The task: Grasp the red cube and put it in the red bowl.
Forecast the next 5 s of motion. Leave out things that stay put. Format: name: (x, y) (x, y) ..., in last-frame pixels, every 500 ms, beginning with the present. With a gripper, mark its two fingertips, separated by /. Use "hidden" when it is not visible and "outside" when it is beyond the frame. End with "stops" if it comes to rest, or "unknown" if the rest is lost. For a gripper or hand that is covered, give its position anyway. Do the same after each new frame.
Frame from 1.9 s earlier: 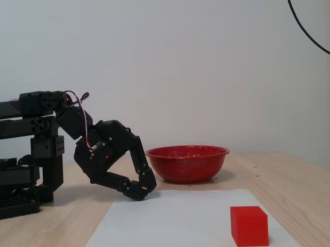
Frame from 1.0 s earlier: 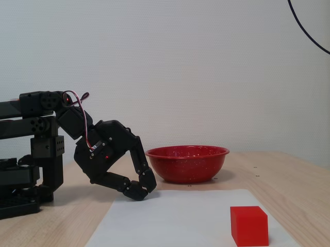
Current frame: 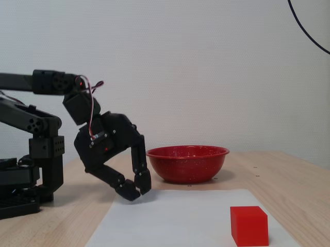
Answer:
black gripper: (136, 198)/(144, 193) (137, 181)/(145, 178) (148, 157)/(156, 155) (154, 163)/(190, 155) (160, 168)/(224, 155) (174, 188)/(250, 172) (189, 209)/(270, 189) (199, 221)/(279, 200) (204, 227)/(281, 206) (209, 232)/(283, 211) (219, 232)/(275, 215)

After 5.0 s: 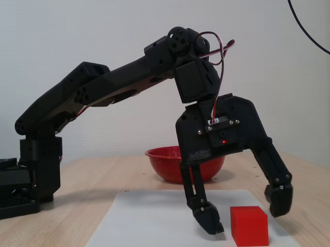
red cube: (249, 226) (235, 216) (226, 211) (221, 159) (211, 114) (198, 100) (184, 110) hidden hidden hidden hidden
black gripper: (219, 232)/(275, 215) (214, 217)/(253, 208) (205, 209)/(245, 203) (201, 161)/(237, 150) (193, 119)/(224, 105) (183, 106)/(207, 93) (170, 116)/(191, 106) (166, 125)/(187, 116) (166, 129)/(184, 123) (178, 118)/(184, 116) (176, 114)/(183, 111)

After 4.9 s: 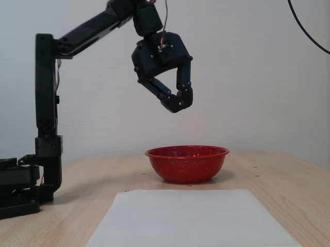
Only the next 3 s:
black gripper: (177, 111)/(184, 108) (169, 129)/(177, 125) (160, 151)/(168, 144) (150, 177)/(158, 170) (152, 192)/(158, 186) (150, 196)/(155, 190) (146, 197)/(151, 191)

